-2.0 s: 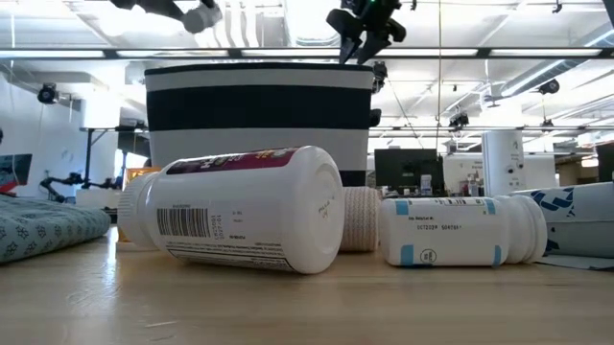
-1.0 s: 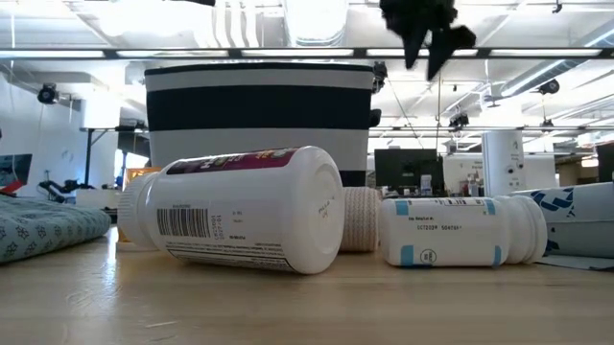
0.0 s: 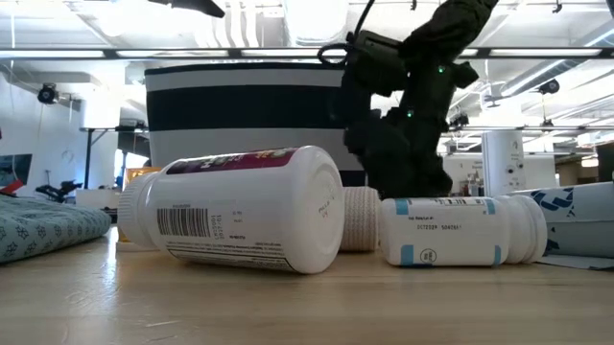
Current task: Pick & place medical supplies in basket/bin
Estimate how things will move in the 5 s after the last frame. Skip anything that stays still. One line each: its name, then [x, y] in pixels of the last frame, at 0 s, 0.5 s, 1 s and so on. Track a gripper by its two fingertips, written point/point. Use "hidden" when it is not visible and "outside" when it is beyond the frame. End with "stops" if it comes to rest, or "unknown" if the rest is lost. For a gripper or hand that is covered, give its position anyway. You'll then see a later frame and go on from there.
orange medicine box: [142, 209] [142, 209] [142, 209] [142, 209] [142, 209] [142, 209] [142, 209] [145, 208] [143, 179] [129, 67] hidden
robot's left gripper: [221, 12]/outside [217, 18]/outside [220, 5]/outside [190, 8]/outside [129, 55]/[122, 30] [104, 137]/[69, 118] [158, 158]/[121, 139] [179, 191]/[152, 186] [158, 190]/[146, 186] [165, 24]/[160, 1] outside
robot's right gripper: [373, 229]/[392, 235] [375, 196]/[387, 204] outside/[355, 7] [303, 50]/[319, 62] [326, 43]/[344, 50] [352, 68]/[366, 71] [356, 73]/[369, 75] [361, 77]/[373, 78] [366, 83]/[376, 82] [355, 82]/[365, 84] [344, 72]/[354, 76]

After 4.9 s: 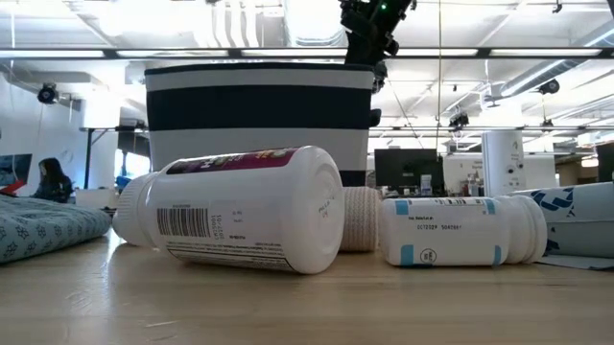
robot's left gripper: outside [206, 47]/[221, 46] [152, 31]/[159, 13] [127, 107]/[86, 102] [158, 159]/[105, 164] [173, 194]/[118, 203] [141, 239]/[109, 245] [156, 98]/[143, 91] outside [224, 60]/[235, 59] [237, 63]/[248, 67]
robot's right gripper: [344, 74]/[353, 77] [351, 59]/[363, 65] [382, 69]/[395, 72] [384, 68]/[395, 72] [386, 64]/[396, 69] [386, 65]/[397, 68] [387, 65]/[396, 68] [387, 62]/[396, 60] [373, 57]/[381, 54] [405, 62]/[415, 65] [409, 91]/[427, 100]

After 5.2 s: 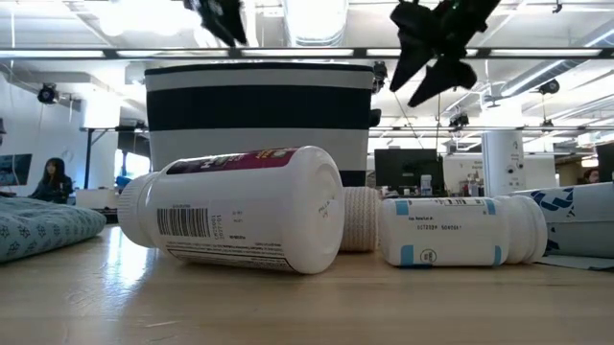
robot's left gripper: [230, 44]/[240, 43] [211, 8]/outside [176, 49]/[187, 27] [152, 42]/[150, 20] [123, 45]/[117, 23] [120, 79]/[119, 60] [118, 127]/[126, 115] [152, 173]/[171, 169] [173, 218]/[192, 221] [184, 220]/[189, 224] [160, 109]/[160, 108]
robot's right gripper: [392, 93]/[408, 107] [385, 140]/[401, 161] [373, 195]/[390, 211] [332, 232]/[366, 242] [339, 182]/[360, 186] [301, 8]/[319, 22] [304, 90]/[325, 97] [316, 79]/[342, 81] [341, 72]/[367, 72] [338, 72]/[362, 74] [338, 71]/[357, 74]

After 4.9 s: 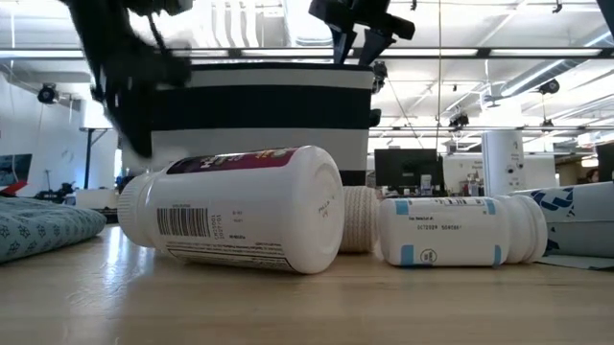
robot's left gripper: [147, 155]/[147, 155] outside [209, 49]/[222, 41] [172, 40]/[186, 26] [145, 45]/[158, 22] [152, 43]/[163, 13] [158, 50]/[170, 20] [164, 58]/[178, 31] [168, 63]/[183, 38] [189, 67]/[204, 43] [196, 98]/[214, 79]
robot's right gripper: [338, 71]/[358, 73] [341, 72]/[358, 74] [376, 71]/[396, 68] [403, 75]/[420, 73] [363, 140]/[366, 141] [337, 183]/[322, 169] [327, 228]/[316, 209] [318, 221]/[324, 217] [316, 89]/[326, 102] [313, 51]/[329, 63] [313, 53]/[337, 66]

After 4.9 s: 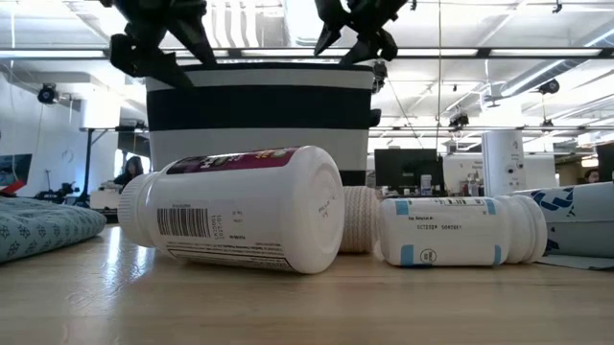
white pill bottle: hidden hidden hidden hidden hidden hidden hidden hidden [249, 3] [241, 34] hidden
amber pill bottle with white cap: hidden hidden hidden [343, 206] [356, 206] stops
robot's left gripper: [195, 92]/[212, 72] [210, 143]/[229, 134] [223, 200]/[244, 200] [228, 216]/[242, 220] [227, 196]/[240, 197] [239, 191]/[257, 192] [236, 209]/[252, 212] [226, 210]/[234, 212] [246, 79]/[253, 67] [220, 32]/[229, 24] [221, 55]/[239, 49]
robot's right gripper: [315, 54]/[336, 66] [316, 55]/[342, 68] [314, 25]/[340, 43] [310, 8]/[336, 32] [308, 2]/[334, 29] [309, 6]/[336, 31] [316, 16]/[344, 36] [316, 16]/[344, 36] [314, 8]/[342, 33] outside/[345, 8] outside/[355, 30]

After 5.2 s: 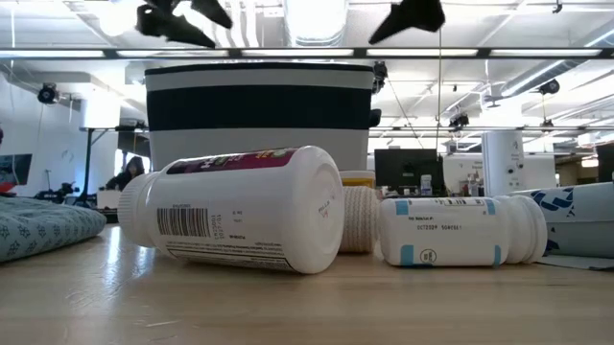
amber pill bottle with white cap: [356, 206] [356, 206] [356, 206] [356, 206] [357, 206] [363, 206] [367, 206] [369, 192] [357, 122] [345, 51] hidden
robot's left gripper: [212, 43]/[228, 28] [180, 46]/[193, 22] [180, 50]/[194, 27] [183, 55]/[197, 32] [182, 58]/[197, 37] stops
robot's right gripper: outside/[370, 42] [357, 70]/[395, 124] [333, 150]/[373, 189] [319, 211]/[365, 221] [327, 197]/[372, 206] [330, 201]/[370, 208] [337, 206]/[377, 214] [347, 214]/[380, 220] [333, 122]/[354, 134] [328, 26]/[340, 42] [299, 67]/[315, 87]

